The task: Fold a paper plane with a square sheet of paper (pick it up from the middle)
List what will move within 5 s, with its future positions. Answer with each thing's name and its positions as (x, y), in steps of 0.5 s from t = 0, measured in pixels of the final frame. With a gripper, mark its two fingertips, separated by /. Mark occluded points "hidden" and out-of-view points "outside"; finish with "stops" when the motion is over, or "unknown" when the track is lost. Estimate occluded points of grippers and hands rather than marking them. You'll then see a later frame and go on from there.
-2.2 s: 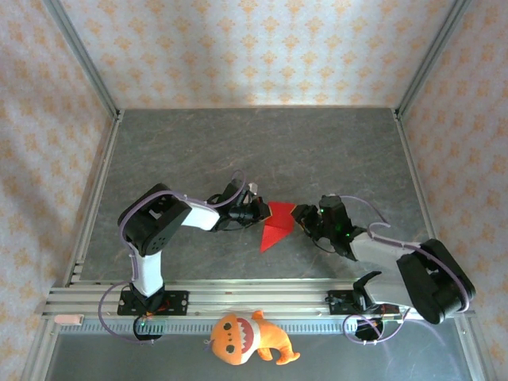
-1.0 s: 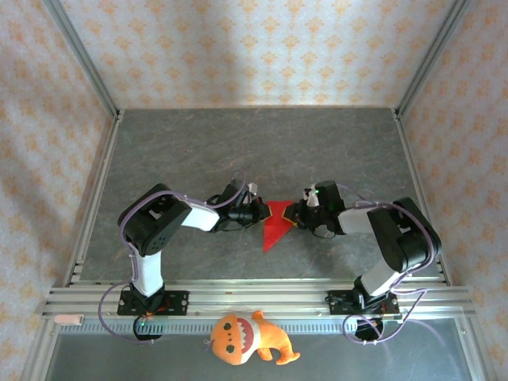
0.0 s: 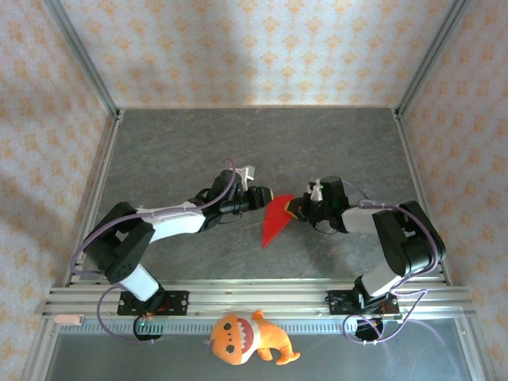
robot's left gripper: (266, 197)/(272, 195) (271, 222)/(282, 227) (274, 228)/(285, 235) (271, 231)/(280, 237) (271, 230)/(276, 233) (272, 230)/(273, 231) (271, 233)/(271, 233) (269, 229)/(270, 229) (271, 229)/(271, 229) (268, 227)/(268, 227) (265, 227)/(265, 227)
robot's right gripper: (285, 209)/(285, 209) (287, 206)/(287, 206) (287, 206)/(287, 206) (287, 206)/(287, 206) (287, 206)/(287, 206) (287, 206)/(287, 206) (292, 199)/(296, 203) (301, 195)/(308, 202) (287, 197)/(294, 208) (279, 203)/(284, 209) (282, 207)/(282, 207)

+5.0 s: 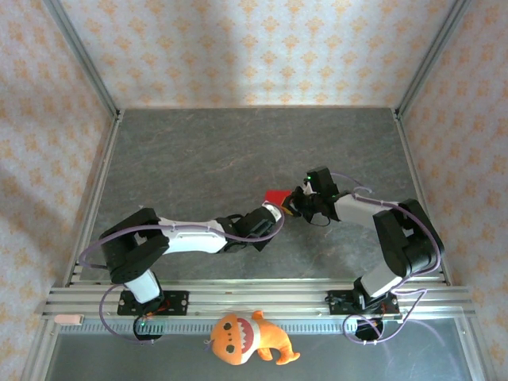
robot's right gripper: (282, 207)/(282, 207) (282, 207)/(282, 207) (282, 207)/(282, 207) (286, 199)/(292, 204) (303, 198)/(309, 202) (299, 200)/(304, 204) (288, 214)/(288, 215) (279, 213)/(279, 213) (277, 213)/(277, 214) (278, 211)/(278, 211) (277, 209)/(278, 210)

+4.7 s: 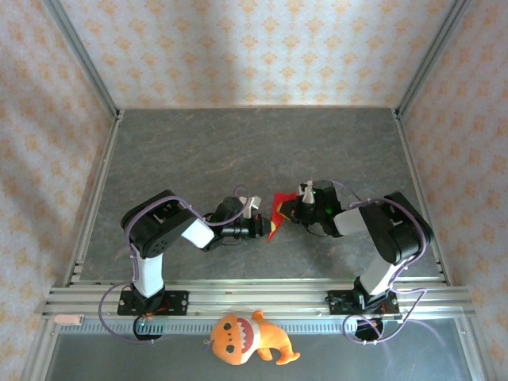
robot's left gripper: (274, 228)/(274, 228) (274, 228)/(274, 228) (274, 228)/(274, 228) (273, 230)/(274, 230) (272, 232)/(272, 232) (263, 236)/(270, 236) (279, 222)/(279, 222) (280, 227)/(280, 227) (276, 233)/(276, 233) (271, 243)/(271, 243) (270, 241)/(270, 241)

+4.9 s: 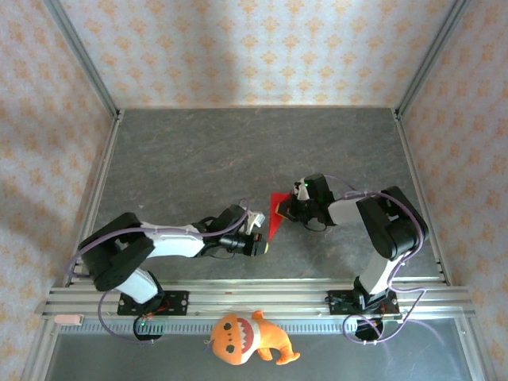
robot's left gripper: (267, 248)/(267, 248) (280, 225)/(281, 225) (281, 224)/(282, 224) (279, 230)/(279, 230) (269, 247)/(269, 247) (279, 224)/(279, 224) (276, 222)/(277, 222) (270, 229)/(270, 229) stops
robot's right gripper: (277, 212)/(277, 212) (277, 212)/(277, 212) (277, 212)/(277, 212) (277, 212)/(277, 212) (277, 212)/(277, 212) (277, 212)/(277, 212) (277, 212)/(277, 212) (276, 209)/(277, 209) (274, 215)/(274, 215) (283, 202)/(283, 203) (282, 206)/(283, 206)

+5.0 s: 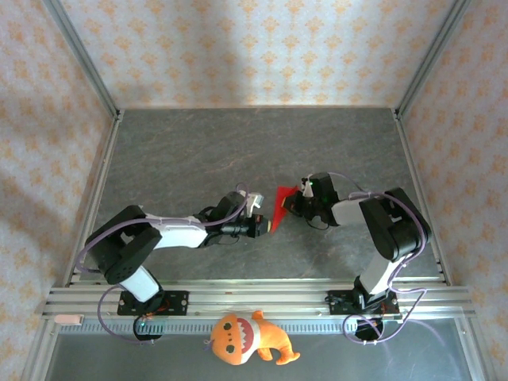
robot's left gripper: (269, 226)/(269, 226) (278, 225)/(278, 225) (274, 221)/(274, 221) (274, 222)/(274, 222) (273, 224)/(273, 224) (272, 223)/(272, 223) (273, 223)/(273, 223) (273, 223)/(273, 223) (274, 222)/(274, 222) (287, 210)/(287, 210) (282, 220)/(283, 220)
robot's right gripper: (282, 206)/(282, 206) (278, 212)/(278, 212) (277, 215)/(278, 215) (279, 213)/(279, 213) (286, 207)/(286, 207) (294, 198)/(294, 198) (300, 194)/(300, 194) (287, 190)/(287, 190) (286, 202)/(286, 202) stops

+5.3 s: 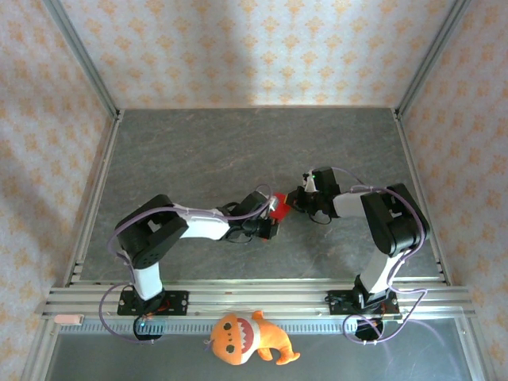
red folded paper: (279, 210) (280, 210) (281, 210) (282, 210) (284, 211) (280, 203) (272, 195) (262, 203) (261, 204) (260, 206) (258, 209)
robot's left gripper: (276, 229)/(276, 229) (270, 223)/(270, 223) (264, 210)/(267, 210) (269, 214)/(272, 214) (274, 215)/(277, 214) (279, 210)/(279, 210) (268, 201)/(268, 201) (260, 207)/(260, 207) (257, 209)/(257, 209) (257, 211)/(257, 211) (253, 213)/(256, 213)
robot's right gripper: (286, 202)/(286, 203) (285, 199)/(289, 201) (290, 207)/(296, 211) (291, 211)/(295, 214) (291, 214)/(294, 216) (289, 212)/(293, 215) (280, 202)/(285, 207) (270, 202)/(277, 207) (270, 198)/(278, 204) (262, 201)/(270, 206) (266, 210)/(267, 210)

